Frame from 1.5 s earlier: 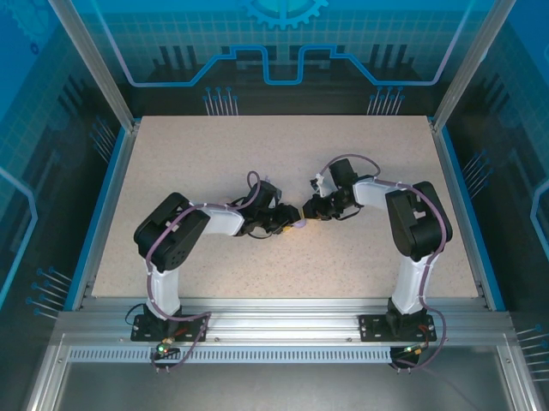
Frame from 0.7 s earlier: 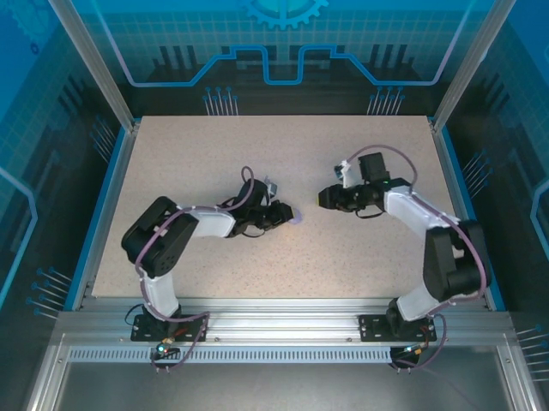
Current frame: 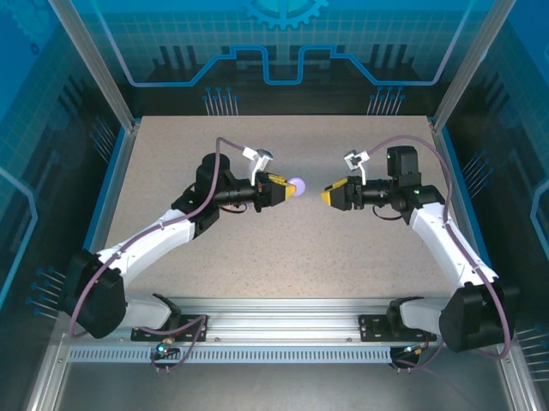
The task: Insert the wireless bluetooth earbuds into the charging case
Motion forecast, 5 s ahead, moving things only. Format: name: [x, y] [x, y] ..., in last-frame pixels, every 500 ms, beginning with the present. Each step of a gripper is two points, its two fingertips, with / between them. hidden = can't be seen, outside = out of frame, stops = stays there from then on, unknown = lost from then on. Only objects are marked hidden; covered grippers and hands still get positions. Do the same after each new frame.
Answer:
purple charging case: [295, 187] [297, 193] [299, 199] [301, 200] [300, 198] [299, 199] [298, 201] stops
robot's left gripper: [291, 185]/[293, 188] [297, 200]/[298, 203] [298, 200]/[298, 203] [296, 192]/[298, 202] [296, 195]/[297, 205] [299, 200]/[299, 209] [300, 201]/[300, 209] [300, 205]/[300, 209] stops
robot's right gripper: [322, 196]/[326, 191] [308, 202]/[309, 194] [304, 205]/[304, 200] [306, 201]/[306, 198] [306, 198]/[306, 195] [303, 201]/[303, 198] [302, 203]/[303, 199] [302, 204]/[303, 201] [302, 207]/[307, 193] [307, 209]/[314, 193] [303, 206]/[310, 191]

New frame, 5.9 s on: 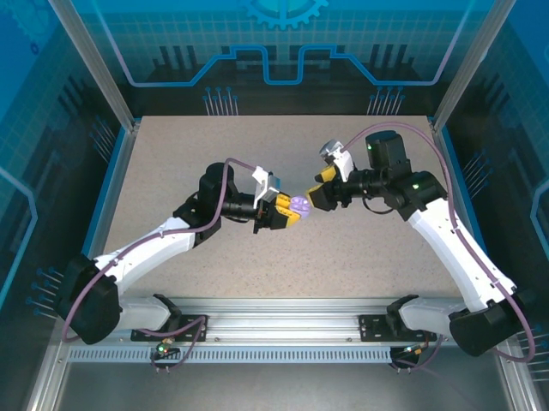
purple charging case: [299, 207] [299, 207] [291, 203] [278, 200] [266, 202] [256, 203] [256, 203] [256, 204] [260, 207] [270, 212] [271, 210]
purple earbud: hidden hidden [267, 179] hidden hidden hidden hidden hidden hidden hidden [317, 223]
robot's left gripper: [299, 210]/[299, 216] [299, 211]/[299, 217] [297, 208]/[297, 214] [267, 199]/[268, 203] [257, 204]/[259, 208] [256, 206]/[258, 210] [256, 206]/[258, 211] [256, 207]/[258, 211] [261, 211]/[263, 215] [271, 215]/[273, 219] [272, 213]/[274, 217]
robot's right gripper: [307, 194]/[316, 180] [310, 190]/[320, 177] [315, 182]/[329, 171] [302, 186]/[315, 182] [266, 180]/[276, 177] [263, 181]/[272, 179] [265, 181]/[273, 180] [276, 188]/[280, 187] [306, 216]/[311, 214] [312, 216]/[323, 211] [313, 223]/[317, 222]

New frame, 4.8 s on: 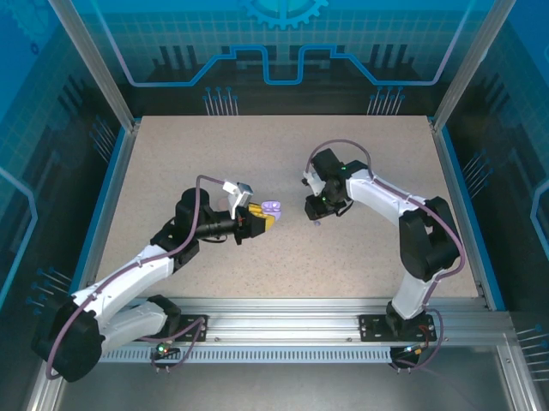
purple earbud: [317, 223] hidden hidden hidden hidden hidden [311, 209] [311, 209] [311, 209] hidden [311, 211]
robot's right gripper: [311, 216]/[318, 213] [312, 228]/[316, 227] [317, 228]/[321, 227] [321, 222]/[324, 221] [320, 221]/[324, 220] [317, 210]/[322, 208] [309, 203]/[318, 199] [307, 208]/[318, 204] stops

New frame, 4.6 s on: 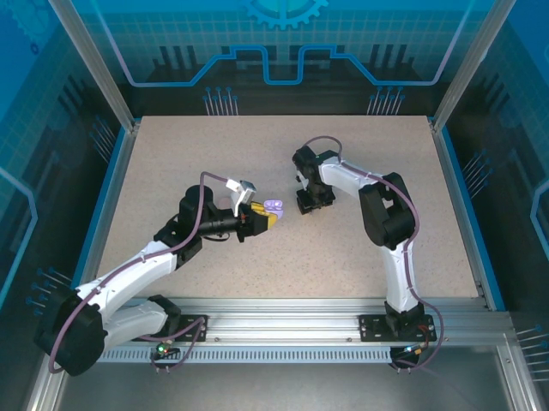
purple charging case: [273, 210] [273, 210] [273, 210] [273, 209] [273, 209] [273, 210] [275, 211] [281, 208] [286, 202] stops
purple earbud: hidden [311, 211] [311, 211] [311, 211] hidden hidden hidden hidden [290, 198] stops
robot's left gripper: [273, 213]/[275, 217] [273, 213]/[275, 217] [273, 213]/[275, 217] [273, 213]/[275, 217] [273, 213]/[276, 216] [272, 214]/[275, 216] [273, 216]/[277, 218] [282, 211]/[284, 214] [287, 207]/[288, 210] stops
robot's right gripper: [307, 212]/[319, 208] [307, 211]/[316, 208] [308, 211]/[314, 209] [312, 209]/[316, 208] [317, 206]/[321, 205] [317, 195]/[321, 194] [314, 190]/[317, 189] [301, 187]/[304, 186] [291, 194]/[294, 192] stops

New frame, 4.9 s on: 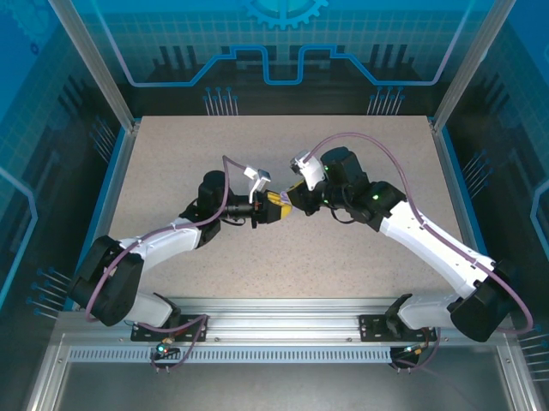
robot's right gripper: [289, 193]/[292, 191] [288, 193]/[291, 190] [288, 195]/[291, 192] [290, 195]/[293, 192] [290, 196]/[294, 193] [291, 198]/[294, 194] [289, 197]/[293, 193] [290, 197]/[294, 194] [287, 202]/[291, 198] [285, 202]/[296, 190] [292, 195]/[304, 185]

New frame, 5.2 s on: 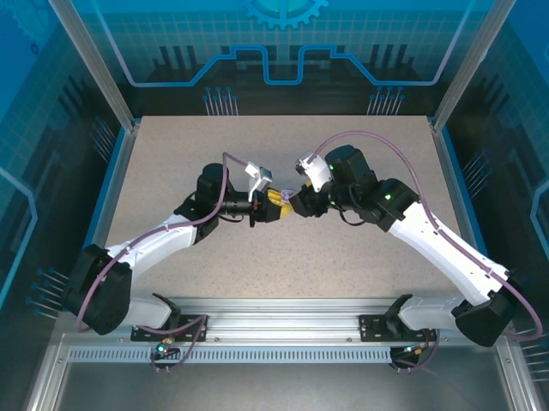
robot's right gripper: [292, 199]/[304, 189] [292, 202]/[303, 192] [292, 202]/[303, 192] [292, 199]/[301, 193] [289, 201]/[298, 196] [286, 201]/[295, 197] [284, 197]/[292, 195] [287, 193]/[291, 192] [294, 188]/[299, 187] [289, 191]/[299, 189] [286, 194]/[295, 193]

